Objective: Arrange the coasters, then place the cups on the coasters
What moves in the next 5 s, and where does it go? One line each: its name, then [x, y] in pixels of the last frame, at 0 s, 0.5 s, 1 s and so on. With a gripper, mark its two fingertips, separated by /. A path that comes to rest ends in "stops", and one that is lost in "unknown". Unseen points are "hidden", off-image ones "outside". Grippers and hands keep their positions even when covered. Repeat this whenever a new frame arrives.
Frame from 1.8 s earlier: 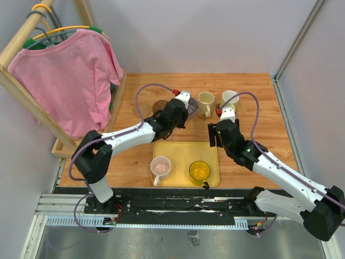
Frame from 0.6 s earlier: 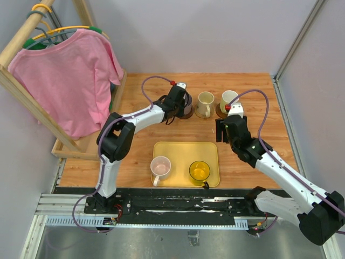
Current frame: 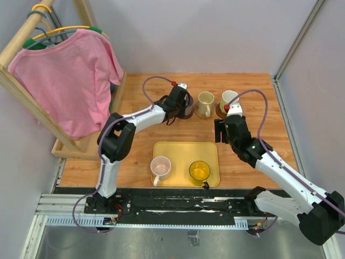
pink mug: [161, 168] [161, 168] [161, 168] [161, 168] [161, 168] [161, 168] [161, 168] [161, 168] [161, 168] [162, 167] [165, 161]
robot's left gripper: [181, 112]/[184, 112] [178, 112]/[186, 113] [180, 114]/[185, 115] [182, 115]/[189, 116] [174, 113]/[189, 116] [157, 128]/[175, 133] [145, 159]/[163, 162] [146, 175]/[165, 178] [148, 177]/[164, 180] [158, 179]/[160, 179] [160, 170]/[163, 171]

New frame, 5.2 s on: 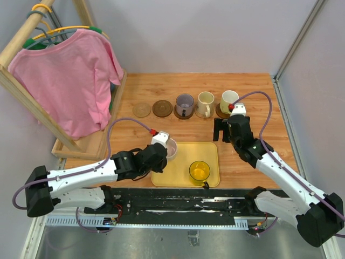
pink mug: [167, 150] [165, 129] [164, 108] [162, 103] stops
robot's left gripper: [162, 160]/[164, 161] [156, 123]/[159, 123] [159, 110]/[161, 110] [161, 107]/[163, 108] [159, 109]/[161, 109] [159, 111]/[161, 111] [155, 109]/[166, 109] [153, 111]/[165, 112] [157, 111]/[169, 112] [159, 112]/[171, 113] [159, 113]/[172, 114]

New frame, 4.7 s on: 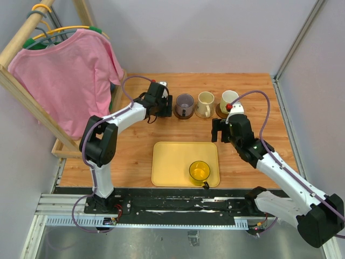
yellow glass mug: [199, 173] [199, 173] [199, 173] [199, 173] [198, 173] [192, 167] [183, 159] stops
robot's left gripper: [160, 112]/[171, 113] [156, 112]/[171, 113] [147, 113]/[164, 114] [141, 118]/[159, 119] [141, 126]/[158, 127] [142, 128]/[159, 129] [142, 130]/[159, 132] [140, 133]/[157, 135] [141, 137]/[157, 139] [147, 139]/[158, 141] [156, 145]/[156, 145]
robot's right gripper: [213, 131]/[231, 129] [212, 136]/[228, 132] [204, 152]/[212, 145] [199, 164]/[205, 158] [193, 166]/[198, 160] [186, 160]/[192, 154] [177, 149]/[188, 145] [175, 149]/[186, 147] [186, 153]/[196, 150] [199, 151]/[200, 151] [195, 164]/[195, 164]

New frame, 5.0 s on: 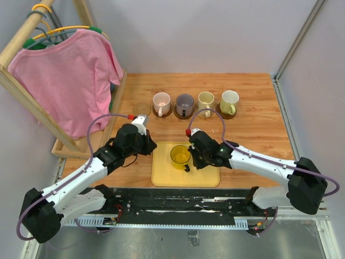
robot's left gripper: [156, 145]/[156, 145] [149, 145]/[157, 146] [147, 146]/[161, 150] [156, 152]/[169, 159] [161, 161]/[176, 168] [163, 162]/[177, 169] [161, 163]/[173, 168] [162, 162]/[171, 166] [163, 162]/[170, 166] stops
robot's right gripper: [194, 164]/[194, 164] [180, 169]/[180, 169] [174, 163]/[174, 162] [198, 140]/[215, 134] [209, 136]/[229, 132] [209, 136]/[229, 133] [207, 137]/[226, 133] [205, 137]/[224, 133] stops

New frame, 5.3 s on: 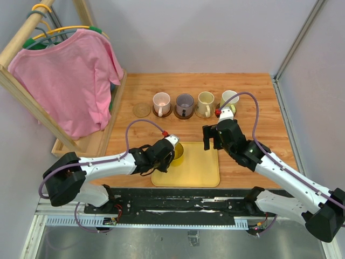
yellow glass mug: [174, 154] [173, 151] [161, 135] [139, 121] [136, 110] [137, 106] [139, 105] stops
robot's left gripper: [167, 164]/[169, 165] [167, 160]/[169, 162] [157, 146]/[160, 147] [137, 132]/[140, 132] [135, 121]/[137, 121] [136, 114]/[138, 114] [137, 114]/[140, 114] [138, 114]/[140, 114] [138, 112]/[141, 112] [138, 113]/[141, 113] [132, 110]/[142, 110]
robot's right gripper: [204, 139]/[223, 135] [205, 139]/[223, 135] [206, 139]/[225, 135] [209, 137]/[228, 134] [219, 129]/[239, 129] [225, 124]/[245, 125] [224, 124]/[243, 125] [222, 125]/[241, 125] stops

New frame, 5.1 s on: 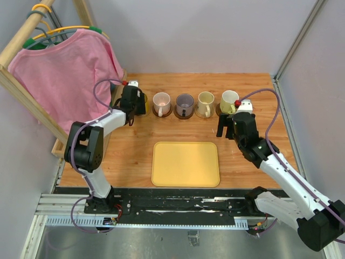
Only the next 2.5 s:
robot's left gripper: [131, 109]/[142, 108] [125, 111]/[138, 110] [112, 112]/[131, 108] [101, 121]/[121, 115] [99, 126]/[119, 119] [95, 131]/[114, 121]
robot's right gripper: [219, 125]/[238, 126] [221, 125]/[240, 126] [243, 119]/[264, 125] [261, 122]/[281, 133] [261, 126]/[280, 137] [260, 128]/[280, 138]

